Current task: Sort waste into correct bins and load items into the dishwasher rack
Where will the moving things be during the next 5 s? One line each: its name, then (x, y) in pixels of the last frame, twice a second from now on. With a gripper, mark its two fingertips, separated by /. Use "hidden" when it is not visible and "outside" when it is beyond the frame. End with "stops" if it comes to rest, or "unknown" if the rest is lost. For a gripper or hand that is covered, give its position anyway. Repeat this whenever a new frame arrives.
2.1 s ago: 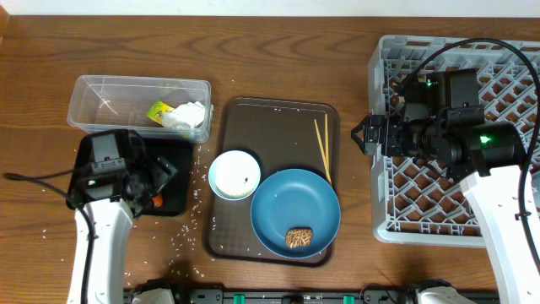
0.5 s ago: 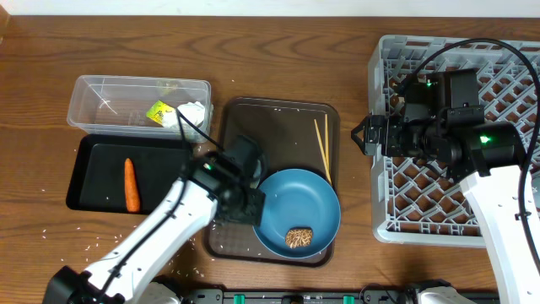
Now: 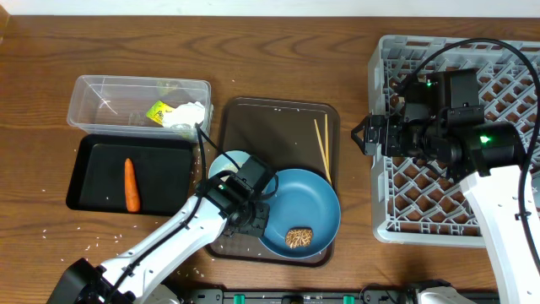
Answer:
blue plate: (295, 214) (297, 226) (288, 230) (242, 209) (146, 184) (123, 173) (106, 161) (98, 151) (99, 146) (100, 152) (140, 123)
brown food piece: (299, 237) (297, 247) (286, 255) (248, 236) (167, 203) hidden hidden hidden hidden hidden hidden
wooden chopstick: (326, 165) (324, 165) (319, 169) stops
robot's left gripper: (240, 219)/(256, 223) (251, 220)/(252, 221) (242, 226)/(243, 226) (181, 213)/(182, 213) (73, 212)/(74, 211) (68, 172)/(69, 172) (67, 158)/(68, 158) (73, 147)/(74, 147) (76, 138)/(77, 138) (78, 138)/(79, 138) (69, 145)/(71, 145)

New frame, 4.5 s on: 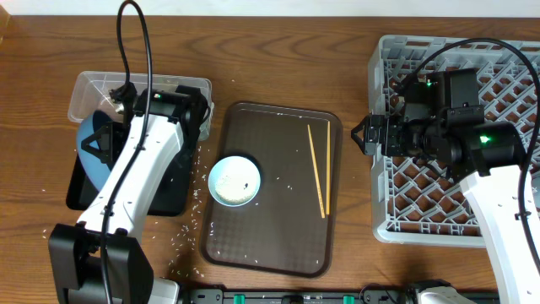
blue plate: (100, 152) (140, 123) (195, 113) (259, 129) (278, 129) (324, 120) hidden hidden hidden (538, 100) (529, 98)
robot's left gripper: (78, 138)/(79, 138) (69, 145)/(71, 145) (138, 136)/(140, 136) (190, 133)/(192, 133) (184, 130)/(209, 130) (168, 126)/(225, 126) (167, 128)/(224, 128) (166, 131)/(223, 132) (163, 139)/(220, 140) stops
robot's right gripper: (354, 133)/(395, 135) (354, 133)/(395, 135) (329, 115)/(359, 109) (283, 134)/(305, 122) (311, 117)/(311, 117) (429, 105)/(429, 105) outside outside outside outside (499, 73)/outside

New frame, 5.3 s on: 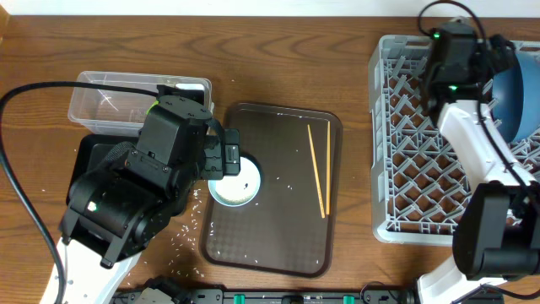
wooden chopstick: (316, 171) (316, 171) (316, 171) (316, 171) (314, 169) (345, 157) (395, 139) hidden hidden hidden hidden
wooden chopstick: (328, 168) (328, 168) (328, 168) (328, 168) (328, 168) (328, 168) (328, 168) (328, 168) (328, 168) (327, 168) (317, 162)
robot's left gripper: (161, 144)/(218, 146) (157, 154)/(213, 158) (156, 160)/(212, 163) (159, 167)/(214, 168) stops
robot's right gripper: (466, 66)/(508, 45) (357, 119)/(394, 98) (287, 150)/(323, 142) (300, 152)/(322, 151) (308, 166)/(309, 166) (348, 123)/(348, 123) (420, 119)/(420, 119) (382, 125)/(402, 127) (314, 142)/(336, 139) (308, 161)/(328, 160) (312, 163)/(312, 163)

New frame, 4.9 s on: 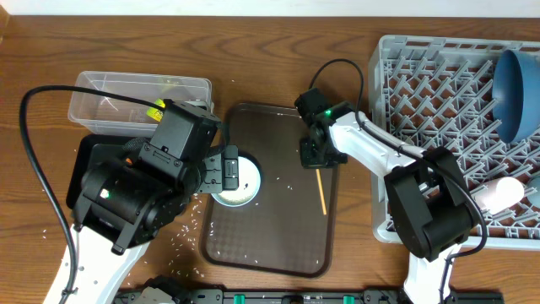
wooden chopstick: (317, 168) (323, 145) (408, 122) (398, 143) (394, 152) stops
robot's left gripper: (160, 167)/(215, 168) (160, 167)/(215, 168) (160, 167)/(215, 168) (160, 167)/(215, 168) (166, 170)/(220, 172) (225, 193)/(256, 204) (249, 196)/(259, 202) (259, 190)/(262, 192) (253, 193)/(254, 194) (214, 176)/(217, 176) (201, 184)/(215, 184)
robot's right gripper: (315, 163)/(315, 163) (327, 130)/(327, 130) (407, 118)/(407, 118) (379, 120)/(401, 121) (354, 115)/(381, 114) (376, 116)/(406, 121) (384, 117)/(414, 124) (395, 119)/(424, 127) (395, 119)/(423, 128) stops

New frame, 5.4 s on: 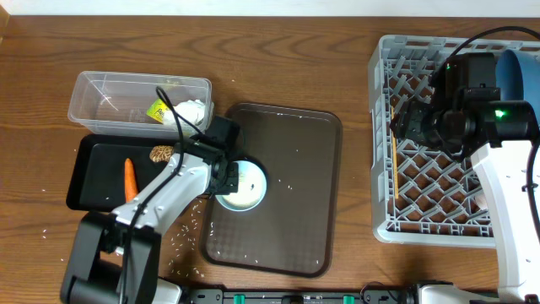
small light blue bowl: (240, 186) (254, 184) (253, 188) (224, 183) (157, 174) (115, 166) (106, 158) (103, 152) (109, 143) (120, 140) (202, 127)
white rice: (241, 187) (254, 186) (253, 189) (224, 186) (165, 177) hidden (156, 177) stops
robot's left gripper: (214, 184)/(220, 184) (230, 181)/(234, 182) (230, 186)/(231, 187) (189, 183)/(190, 183) (102, 187)/(103, 186) (87, 176)/(88, 176) (81, 154)/(82, 154) (82, 138)/(82, 138) (93, 127)/(93, 127) (101, 125)/(101, 126) (163, 127)/(164, 127)
robot's right gripper: (393, 124)/(422, 132) (393, 124)/(422, 132) (393, 124)/(422, 132) (393, 123)/(422, 132) (393, 123)/(422, 131) (393, 121)/(422, 130) (393, 116)/(422, 125) (393, 114)/(422, 123) (393, 114)/(422, 123) (392, 114)/(422, 123) (386, 114)/(415, 123)

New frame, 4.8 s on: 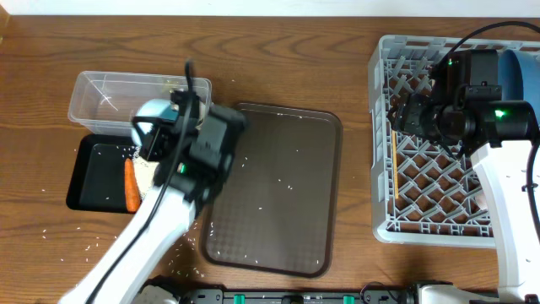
small light blue bowl: (157, 125) (269, 131) (327, 129) (328, 143) (305, 146) (295, 142) (317, 129) (400, 113) (459, 86) (465, 85) (455, 94)
robot's left gripper: (132, 121)/(133, 121) (232, 126)/(233, 126) (307, 109)/(308, 109) (320, 134)/(321, 134) (275, 141)/(276, 141) (265, 140)/(266, 140) (243, 136)/(287, 137) (228, 136)/(274, 140) (224, 147)/(270, 152) stops
robot's right gripper: (390, 114)/(419, 123) (389, 114)/(416, 123) (441, 110)/(466, 128) (418, 109)/(441, 119) (336, 137)/(361, 132) (314, 138)/(320, 137) (339, 124)/(339, 124) (447, 115)/(447, 115) (490, 85)/(490, 85) (492, 85)/(492, 85) (467, 92)/(467, 92)

